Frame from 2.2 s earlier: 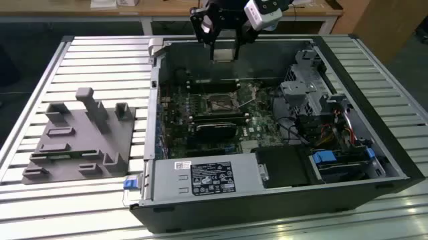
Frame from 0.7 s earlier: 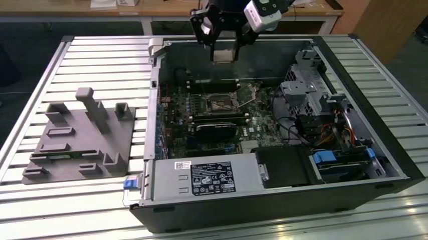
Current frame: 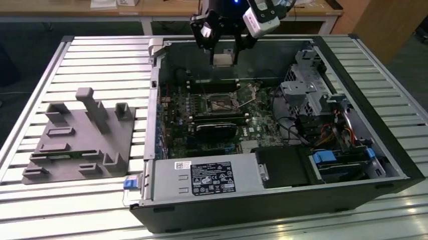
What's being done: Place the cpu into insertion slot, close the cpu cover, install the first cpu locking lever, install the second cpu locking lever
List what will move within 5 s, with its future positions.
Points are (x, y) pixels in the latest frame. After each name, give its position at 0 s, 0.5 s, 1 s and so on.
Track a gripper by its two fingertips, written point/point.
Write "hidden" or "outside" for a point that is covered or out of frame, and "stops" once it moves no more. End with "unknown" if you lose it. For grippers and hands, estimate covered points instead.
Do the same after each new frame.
silver square CPU: (223, 60) (222, 63) (222, 65) (222, 67) (221, 69) (221, 72) (221, 74) (221, 77) (222, 79) (222, 82) (223, 84)
gripper: (232, 67)/(213, 67) (232, 69)/(213, 69) (232, 72)/(213, 72) (231, 74)/(212, 75) (230, 77)/(212, 77) (230, 78)/(212, 78) (229, 80)/(212, 80) (229, 82)/(212, 82) (230, 84)/(213, 84) (230, 86)/(213, 87) (231, 88)/(214, 88)

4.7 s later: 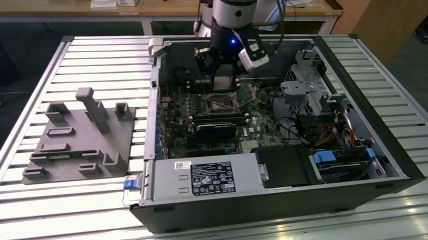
silver square CPU: (223, 83) (223, 85) (223, 87) (222, 89) stops
gripper: (230, 87)/(214, 87) (230, 89)/(214, 89) (230, 91)/(214, 92) (230, 94)/(214, 94) (230, 95)/(214, 96) stops

